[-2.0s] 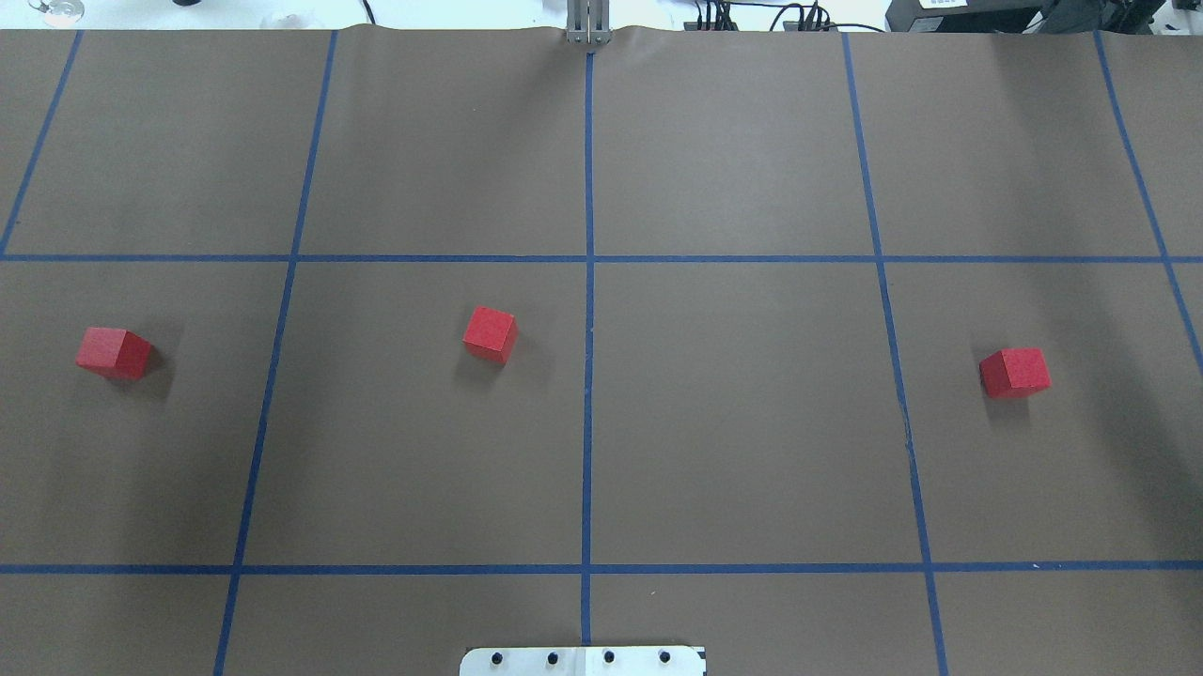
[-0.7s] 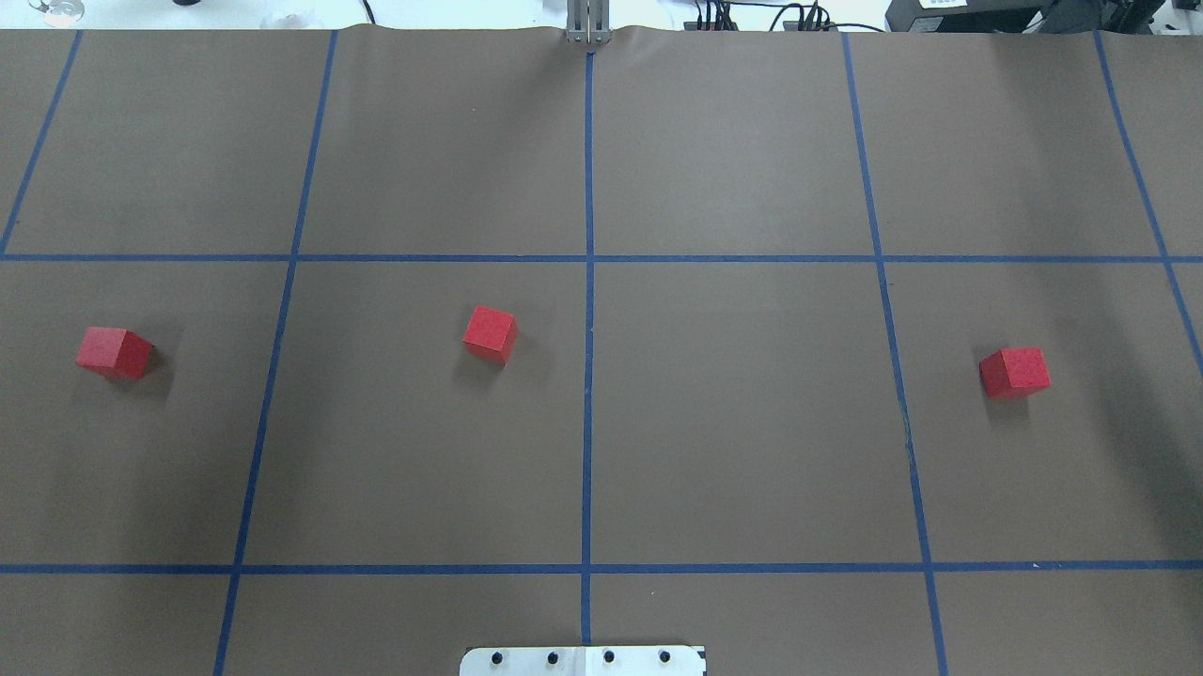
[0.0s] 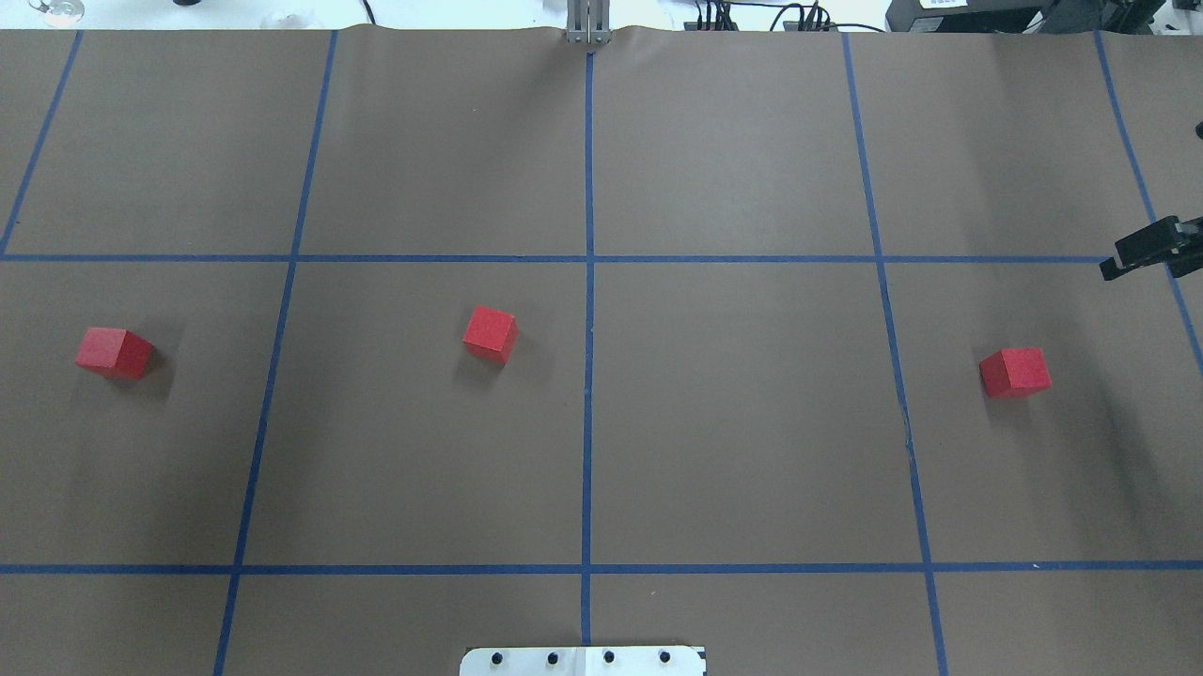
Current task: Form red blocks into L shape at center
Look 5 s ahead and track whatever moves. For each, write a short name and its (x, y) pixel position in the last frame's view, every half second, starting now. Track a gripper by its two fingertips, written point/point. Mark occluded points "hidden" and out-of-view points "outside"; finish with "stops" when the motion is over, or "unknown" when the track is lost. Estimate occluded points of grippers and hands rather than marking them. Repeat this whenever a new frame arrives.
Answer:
red block: (1015, 372) (1015, 372) (1015, 372) (1016, 372) (1002, 366) (914, 325) (755, 321) (657, 344) (602, 366) (590, 374) (586, 375)
robot's right gripper: (1107, 274)/(1170, 270) (1029, 328)/(1092, 325) (1002, 357)/(1065, 353) (994, 374)/(1052, 368) (1007, 383)/(1044, 379) (939, 340)/(977, 337) (726, 327)/(768, 329) (591, 352)/(634, 355) (576, 375)/(617, 378) (573, 383)/(614, 386) (569, 384)/(610, 387)

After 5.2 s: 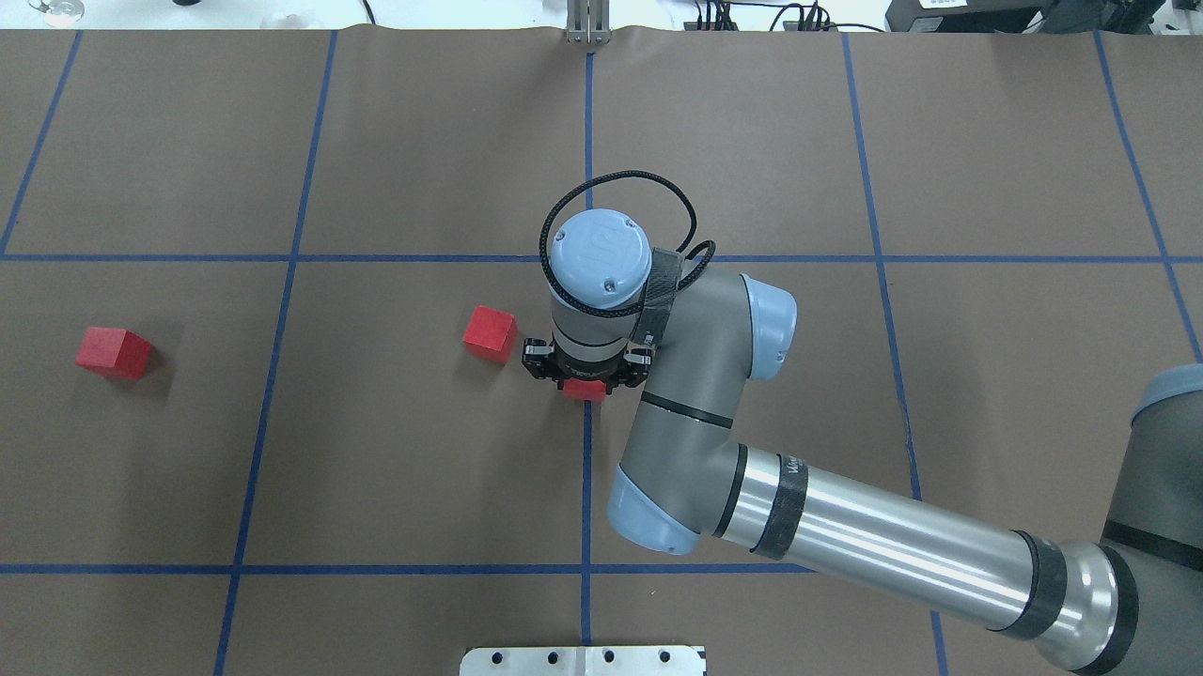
robot's left gripper: outside outside outside outside outside/(29, 252) (255, 292)/(320, 288) (415, 308)/(478, 315) (432, 308)/(495, 331) (462, 299)/(524, 323) (463, 312)/(525, 333) (475, 321)/(519, 335)
robot's right gripper: (567, 384)/(608, 387) (565, 385)/(605, 387) (566, 385)/(610, 388) (551, 379)/(621, 384) (601, 323)/(675, 335) (769, 282)/(842, 291) (836, 274)/(908, 281) (844, 278)/(917, 284) stops

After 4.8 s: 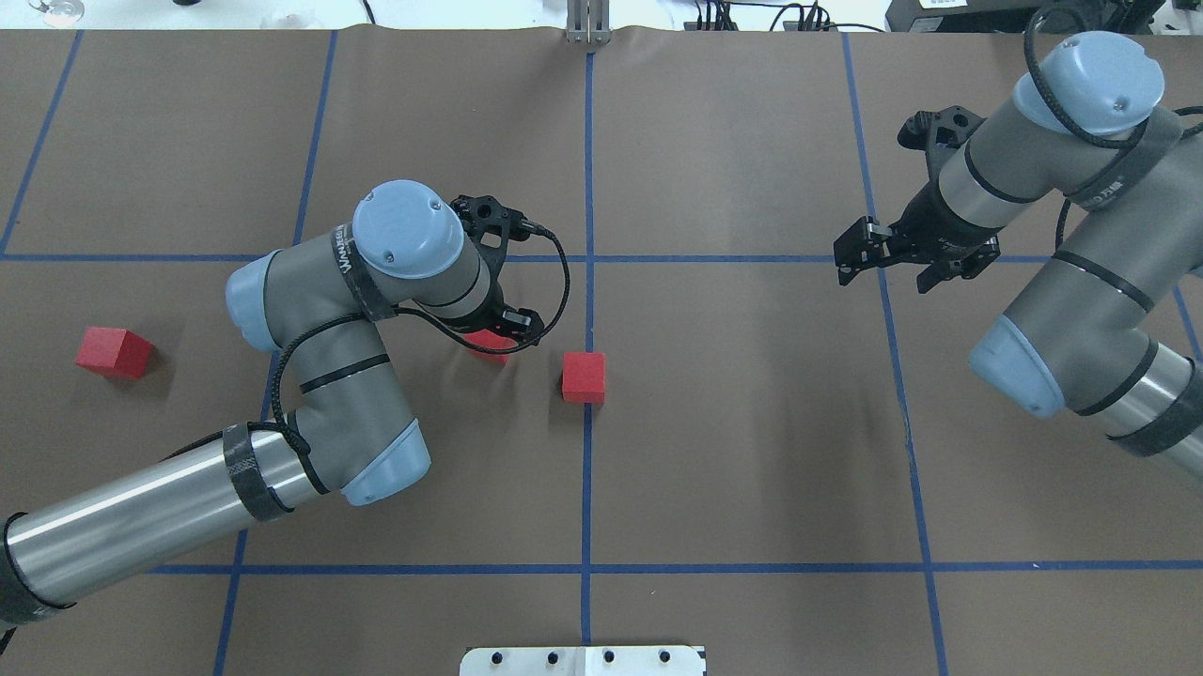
red block: (491, 334) (494, 317) (526, 291) (581, 314) (586, 322) (584, 327) (583, 330) (583, 331) (583, 335) stops
robot's left gripper: (466, 319)/(526, 339) (474, 301)/(510, 312) (513, 281)/(553, 284) (562, 306)/(601, 305) (569, 315)/(608, 314) (566, 317)/(606, 316) (565, 319)/(604, 319) (565, 320)/(604, 320) (564, 325)/(603, 325) (567, 332)/(607, 331) (570, 333)/(609, 333)

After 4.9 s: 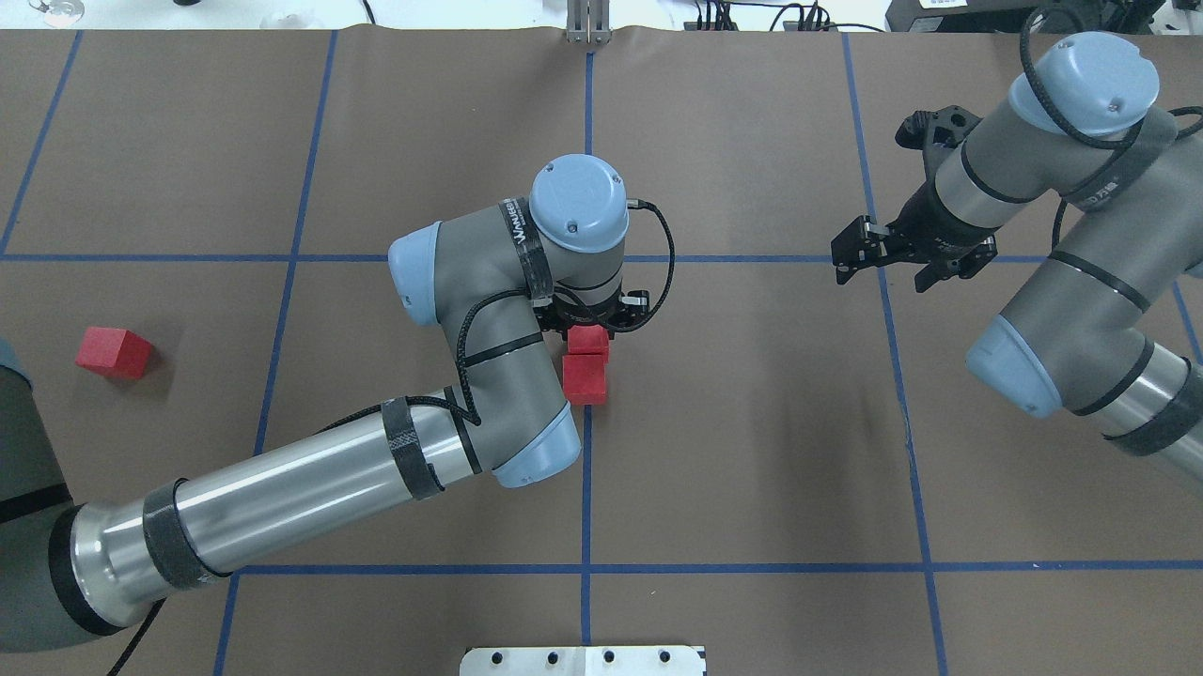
red block: (585, 379) (584, 386) (583, 392) (583, 397) stops
red block: (586, 342) (580, 349) (574, 356) stops
robot's left gripper: (569, 333)/(609, 333) (562, 336)/(602, 336) (549, 348)/(589, 348) (553, 353)/(593, 353) (557, 353)/(596, 353) (559, 359)/(599, 359) (559, 364)/(600, 365) (550, 351)/(620, 351) (483, 320)/(559, 325) (238, 283)/(311, 307) (83, 285)/(156, 304)

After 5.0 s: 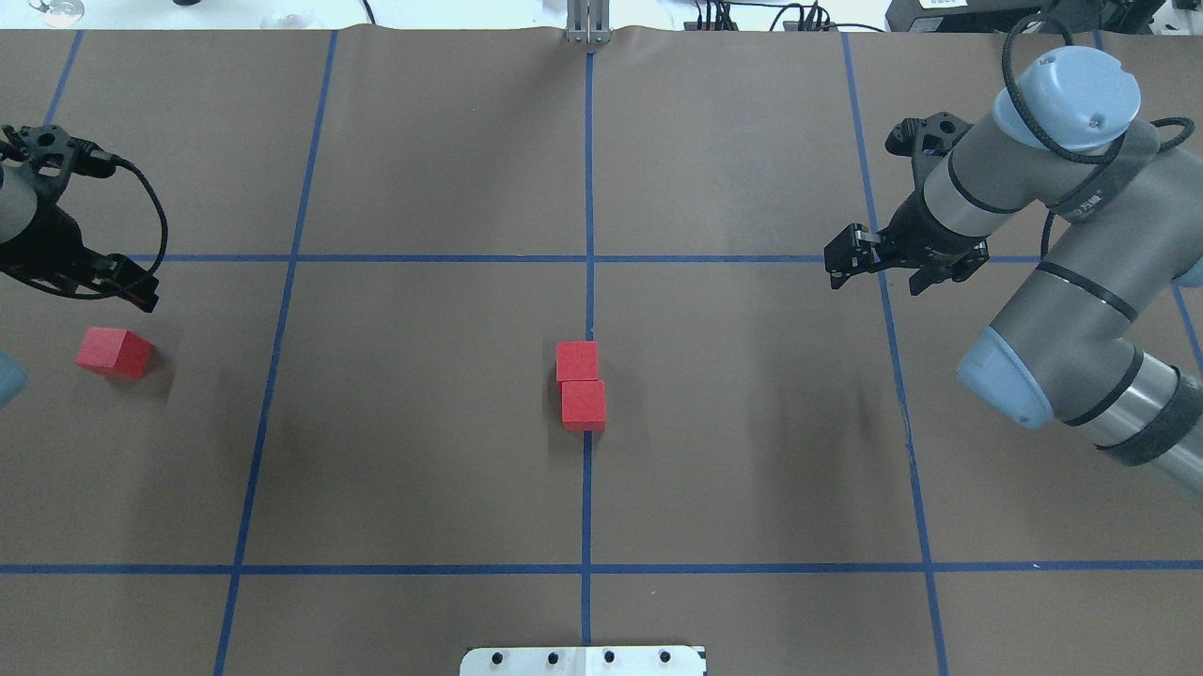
red block: (115, 353) (115, 353) (115, 353) (115, 353) (135, 342) (162, 326) (343, 324) (478, 332) (509, 347) (506, 354) (497, 354)
robot's left gripper: (81, 288)/(154, 306) (64, 317)/(131, 327) (66, 325)/(134, 330) (70, 336)/(138, 340) (91, 352)/(145, 356) (132, 332)/(173, 336) (321, 322)/(365, 323) (465, 329)/(508, 327) (492, 348)/(535, 344) (500, 366)/(529, 335) (491, 373)/(502, 335)
robot's right gripper: (837, 283)/(909, 287) (830, 285)/(901, 289) (826, 286)/(898, 289) (822, 292)/(893, 293) (821, 292)/(892, 294) (825, 287)/(897, 289) (879, 255)/(951, 259) (940, 255)/(1014, 255) stops

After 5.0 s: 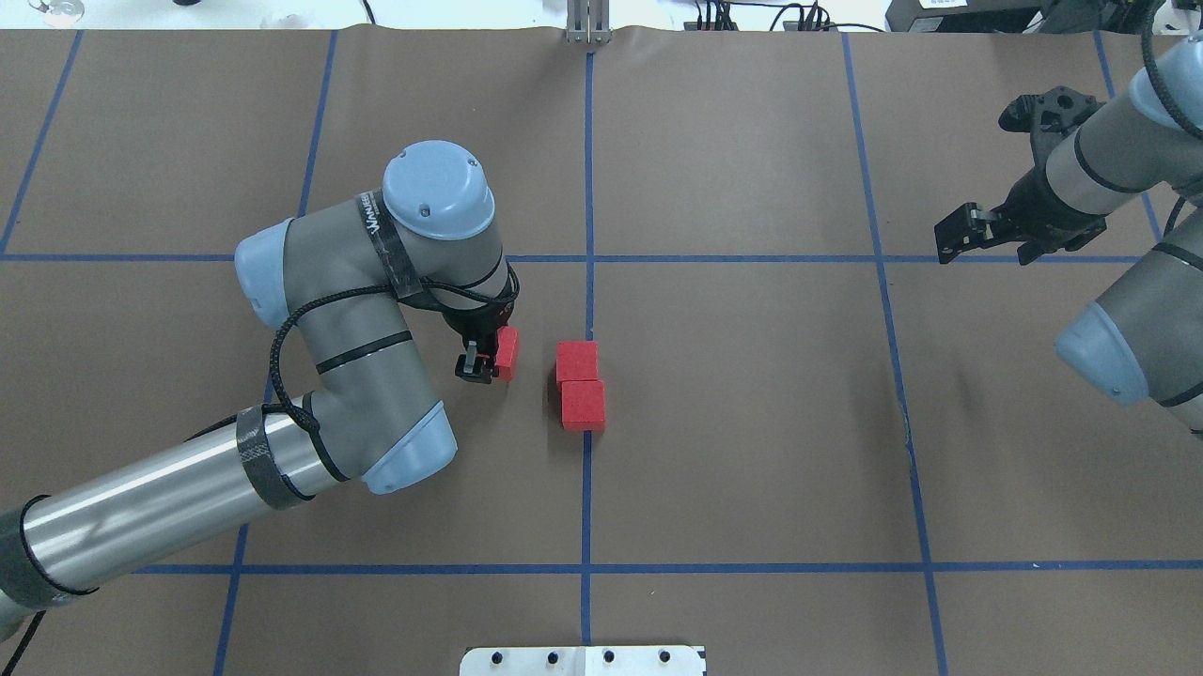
red block: (496, 353) (506, 353) (518, 364) (524, 365) (531, 366) (536, 367) (537, 371) (539, 373) stops
robot's left gripper: (492, 372)/(502, 334) (509, 372)/(510, 334) (519, 386)/(519, 348) (530, 388)/(530, 349) (536, 386)/(536, 347) (537, 386)/(537, 347) (539, 389)/(538, 350) (540, 391)/(540, 352) (545, 395)/(545, 356) (545, 399)/(545, 352) (543, 406)/(544, 340)

